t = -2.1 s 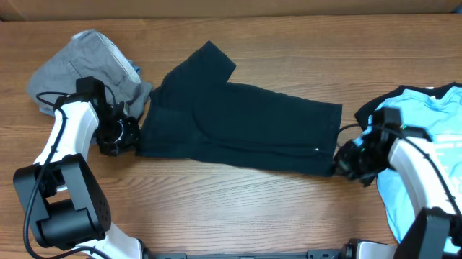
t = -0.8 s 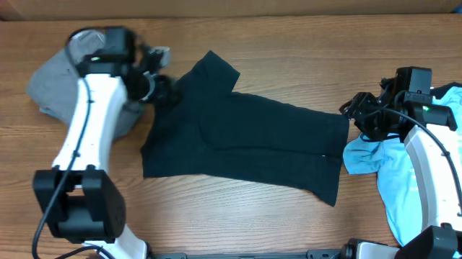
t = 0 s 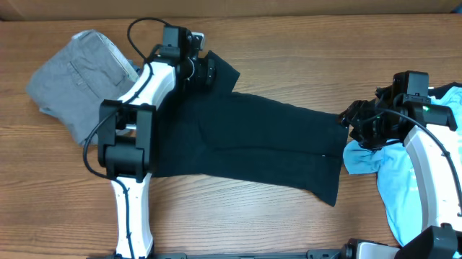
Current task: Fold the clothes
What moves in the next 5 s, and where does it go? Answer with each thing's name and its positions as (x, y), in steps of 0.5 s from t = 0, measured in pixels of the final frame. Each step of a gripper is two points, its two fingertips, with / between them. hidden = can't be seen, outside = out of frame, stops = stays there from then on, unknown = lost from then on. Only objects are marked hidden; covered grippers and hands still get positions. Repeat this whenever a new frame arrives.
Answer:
black t-shirt: (239, 136) (239, 136) (240, 137) (240, 137) (240, 138) (242, 141) (240, 153) (240, 157) (240, 157) (239, 157) (236, 156)
robot's left gripper: (191, 67)/(216, 70) (205, 73)/(206, 74) (195, 65)/(195, 65) (194, 73)/(194, 73) (193, 80)/(193, 80) (183, 94)/(183, 94) (169, 121)/(170, 121) (157, 146)/(175, 147) (143, 148)/(177, 149) (149, 120)/(184, 122) (140, 119)/(178, 123)
robot's right gripper: (336, 121)/(351, 134) (338, 117)/(355, 132) (335, 105)/(349, 116) (333, 114)/(344, 122) (336, 115)/(336, 115) (345, 115)/(346, 115) (351, 151)/(351, 151) (335, 168)/(356, 183) (336, 160)/(355, 176) (326, 164)/(336, 173) (337, 172)/(338, 172)

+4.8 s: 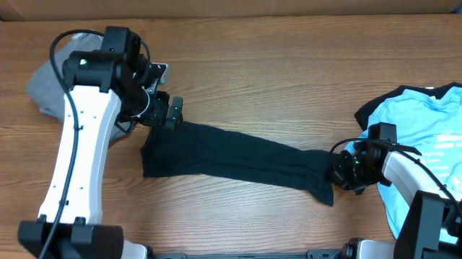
black t-shirt: (237, 157) (236, 155) (235, 153) (230, 153) (230, 153) (230, 153) (224, 155) (215, 158) (204, 158) (212, 159) (219, 160)
robot's left gripper: (144, 118)/(181, 122) (134, 122)/(173, 124) (142, 120)/(179, 121) (141, 119)/(179, 121) (132, 129)/(171, 127) (148, 151)/(180, 147) (162, 156)/(181, 153) (172, 166)/(172, 166) (163, 125)/(163, 125) (219, 146)/(220, 146) (210, 158)/(235, 165)
robot's right gripper: (327, 178)/(328, 178) (353, 154)/(353, 154) (298, 148)/(298, 148) (247, 152)/(255, 154) (254, 148)/(266, 151) (271, 146)/(283, 150) (273, 142)/(285, 146) (275, 144)/(286, 148) (292, 133)/(303, 138) (294, 134)/(306, 140) (294, 136)/(306, 141)

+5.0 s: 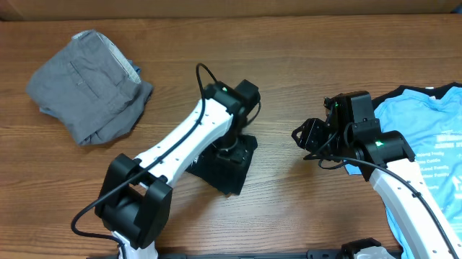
black t-shirt: (219, 160) (218, 159) (222, 161) (222, 158) (146, 70) (101, 73) stops
robot's left gripper: (210, 158)/(235, 165) (176, 132)/(210, 133) (185, 156)/(213, 157) (207, 157)/(208, 157) (121, 63)/(123, 62) (41, 94)/(71, 74) (84, 62)/(126, 61) (84, 143)/(144, 155) (91, 156)/(147, 162) stops
robot's right gripper: (294, 136)/(306, 141) (286, 142)/(298, 145) (286, 141)/(298, 145) (286, 143)/(298, 147) (286, 145)/(299, 149) (289, 149)/(298, 152) (296, 135)/(309, 138) (343, 148)/(383, 136) (338, 171)/(378, 164) (350, 149)/(394, 147) (347, 142)/(386, 146)

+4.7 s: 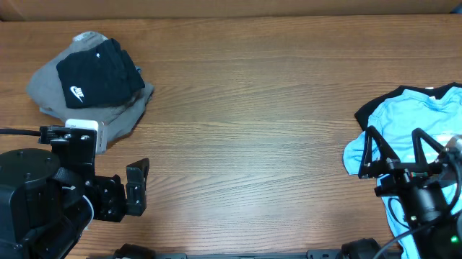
robot's left gripper: (92, 158)/(147, 163) (92, 158)/(148, 163) (92, 158)/(148, 163) (92, 158)/(147, 163) (92, 158)/(147, 163) (65, 145)/(123, 138) (91, 140)/(138, 136) (123, 145)/(162, 148) (133, 151)/(170, 154) stops
robot's right gripper: (368, 129)/(413, 132) (337, 146)/(373, 149) (323, 150)/(356, 151) stops

